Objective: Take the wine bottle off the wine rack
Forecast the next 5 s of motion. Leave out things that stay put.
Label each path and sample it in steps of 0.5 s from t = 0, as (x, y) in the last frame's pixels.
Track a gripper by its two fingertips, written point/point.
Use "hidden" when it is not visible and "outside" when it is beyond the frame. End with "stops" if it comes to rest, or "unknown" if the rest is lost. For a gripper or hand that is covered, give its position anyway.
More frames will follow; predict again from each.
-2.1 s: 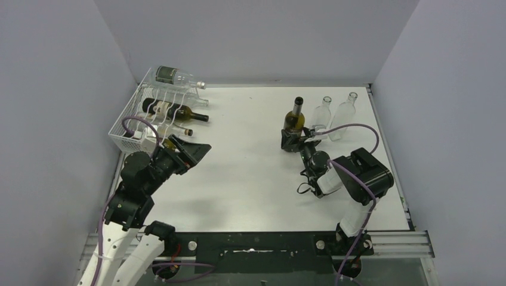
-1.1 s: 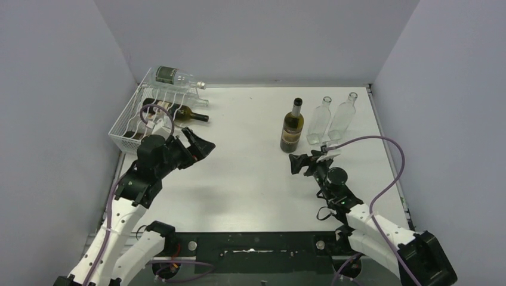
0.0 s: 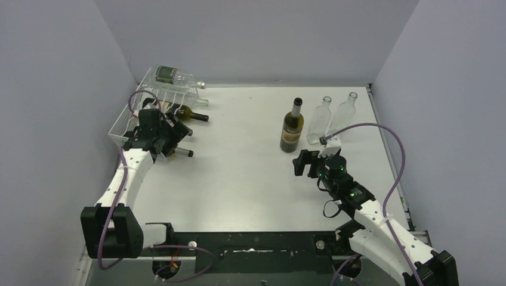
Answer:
olive wine bottle with brown label: (153, 142) (153, 142) (153, 142) (153, 142) (152, 142) (151, 141) (153, 141) (154, 141) (156, 141) (164, 145) (174, 150)
robot's left gripper: (178, 143)/(190, 131) (179, 139)/(190, 129) (180, 153)/(188, 143) (182, 159)/(187, 150) (181, 158)/(187, 149) (181, 154)/(184, 148) (185, 155)/(187, 149) (183, 156)/(187, 146) (186, 153)/(188, 147) (191, 159)/(193, 153) (195, 167)/(196, 162)
robot's right gripper: (293, 161)/(314, 159) (293, 161)/(314, 159) (293, 161)/(313, 160) (293, 162)/(314, 160) (293, 162)/(314, 161) (293, 162)/(314, 161) (293, 163)/(314, 161) (293, 162)/(314, 161) (293, 163)/(314, 161) (292, 164)/(313, 162) (279, 168)/(298, 160)

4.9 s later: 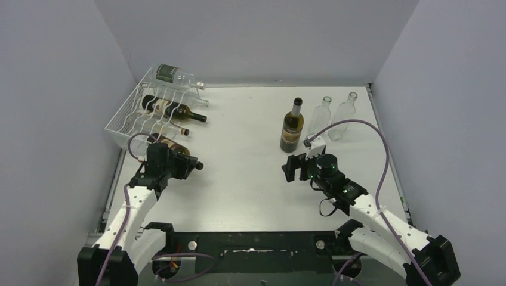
olive wine bottle with brown label: (172, 149) (183, 153) (221, 160) (226, 162) (228, 165) (231, 169) (252, 172) (298, 169) (324, 156) (348, 142) (348, 142)
robot's left gripper: (194, 165)/(196, 159) (200, 171)/(201, 165) (202, 169)/(204, 164) (205, 171)/(207, 166) (206, 173)/(208, 168) (207, 174)/(213, 160) (196, 159)/(206, 144) (197, 161)/(206, 146) (198, 161)/(207, 147) (202, 165)/(210, 151) (204, 164)/(211, 150)
robot's right gripper: (282, 167)/(302, 160) (266, 164)/(284, 152) (240, 170)/(250, 150) (224, 175)/(227, 151) (220, 180)/(220, 155) (224, 180)/(225, 160) (242, 182)/(249, 164) (285, 168)/(303, 160) (330, 147)/(348, 151) (340, 134)/(358, 139) (340, 134)/(359, 138)

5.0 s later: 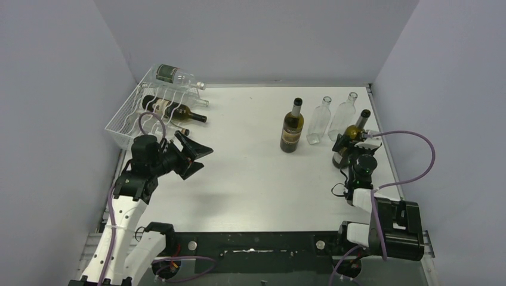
robot's left gripper: (204, 164)/(212, 150) (205, 162)/(213, 149) (203, 162)/(213, 149) (186, 151)/(201, 140) (180, 146)/(196, 136) (176, 139)/(190, 129) (179, 137)/(189, 125) (180, 135)/(187, 127) (180, 134)/(185, 128) (180, 135)/(184, 130) (187, 138)/(191, 133)
robot's right gripper: (340, 134)/(359, 138) (344, 133)/(365, 140) (344, 145)/(364, 156) (330, 148)/(351, 153) (309, 158)/(325, 154) (287, 171)/(302, 162) stops

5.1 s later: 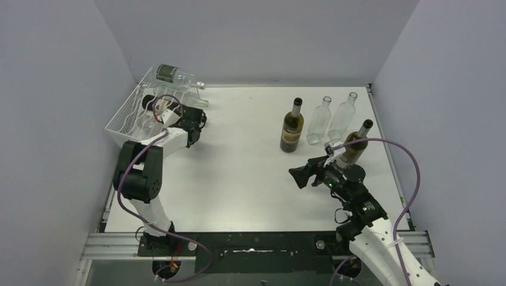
clear bottle with black cap: (160, 126) (165, 132) (171, 138) (175, 139) (181, 140) (189, 141) (191, 141) (187, 139) (185, 137) (185, 135) (191, 138)
white wire wine rack: (145, 111) (150, 115) (155, 120) (157, 121) (160, 120) (165, 119) stops
dark wine bottle with cream label: (171, 109) (176, 113) (181, 118) (183, 119) (186, 119) (191, 117) stops
clear bottle with green label: (176, 77) (182, 81) (188, 86) (190, 86) (193, 86) (197, 85) stops
plain clear glass bottle: (179, 96) (184, 101) (190, 105) (192, 106) (195, 106) (199, 104) stops
robot's left gripper: (188, 139)/(192, 134) (191, 147)/(195, 142) (195, 152)/(199, 147) (200, 151)/(204, 147) (204, 153)/(208, 148) (213, 156)/(217, 151) (218, 156)/(222, 152) (216, 158)/(221, 151) (211, 154)/(219, 145) (213, 152)/(218, 147) (221, 158)/(225, 153)

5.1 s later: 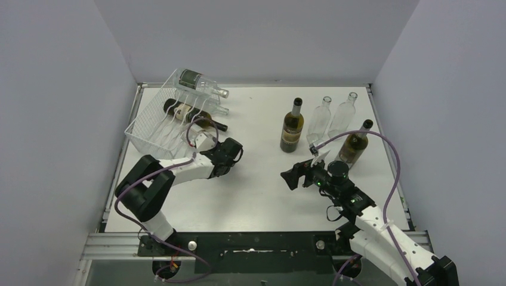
clear bottle with black cap: (192, 139) (210, 150) (220, 170) (227, 179) (226, 180) (227, 180) (229, 179) (231, 177) (233, 172) (235, 165) (246, 161)
robot's left gripper: (223, 159)/(227, 153) (235, 166)/(240, 160) (228, 189)/(233, 183) (234, 199)/(238, 191) (233, 199)/(237, 191) (236, 198)/(239, 190) (236, 194)/(238, 186) (236, 190)/(238, 181) (238, 178)/(241, 159) (220, 153)/(226, 139) (199, 152)/(212, 143)
robot's right gripper: (281, 174)/(298, 165) (269, 181)/(285, 170) (251, 188)/(259, 165) (233, 197)/(234, 171) (224, 200)/(224, 174) (231, 199)/(232, 174) (229, 197)/(230, 171) (223, 193)/(226, 169) (222, 183)/(229, 162) (226, 167)/(238, 151) (235, 161)/(248, 149)

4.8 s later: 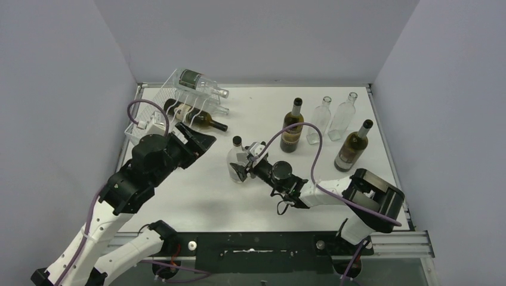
clear bottle with black cap: (238, 161) (262, 161) (286, 162) (303, 160) (309, 160) (315, 158) stops
robot's left gripper: (202, 148)/(214, 138) (200, 161)/(215, 153) (208, 163)/(222, 156) (208, 162)/(222, 155) (209, 164)/(223, 157) (210, 165)/(224, 158) (212, 165)/(226, 158) (210, 153)/(227, 148) (211, 137)/(225, 130) (216, 130)/(228, 120) (214, 128)/(220, 121)
robot's right gripper: (232, 162)/(244, 149) (248, 163)/(262, 152) (280, 161)/(296, 155) (299, 153)/(316, 153) (299, 156)/(317, 155) (310, 163)/(328, 161) (303, 168)/(328, 167) (279, 175)/(300, 167) (263, 172)/(284, 162) (265, 171)/(286, 162) (270, 172)/(290, 164)

